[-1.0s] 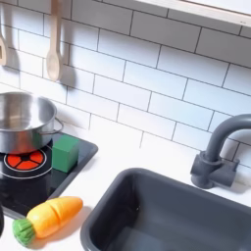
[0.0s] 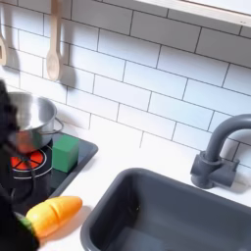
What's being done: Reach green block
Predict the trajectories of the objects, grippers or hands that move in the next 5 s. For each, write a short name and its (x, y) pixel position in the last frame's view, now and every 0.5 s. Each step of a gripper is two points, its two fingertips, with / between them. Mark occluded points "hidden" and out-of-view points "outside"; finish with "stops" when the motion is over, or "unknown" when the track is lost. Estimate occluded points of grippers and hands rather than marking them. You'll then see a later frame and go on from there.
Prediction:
black robot gripper: outside (0, 220)/(24, 240) (3, 190)/(40, 209) (9, 160)/(54, 177) (19, 143)/(62, 159) (21, 138)/(62, 153) (26, 136)/(65, 150) (29, 137)/(67, 150) (32, 139)/(68, 152) (36, 141)/(71, 154) (45, 147)/(81, 160)

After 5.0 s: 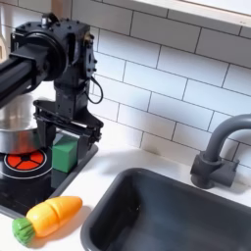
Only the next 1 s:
black robot gripper: (45, 147)/(81, 160) (45, 153)/(81, 166) (46, 159)/(80, 171)

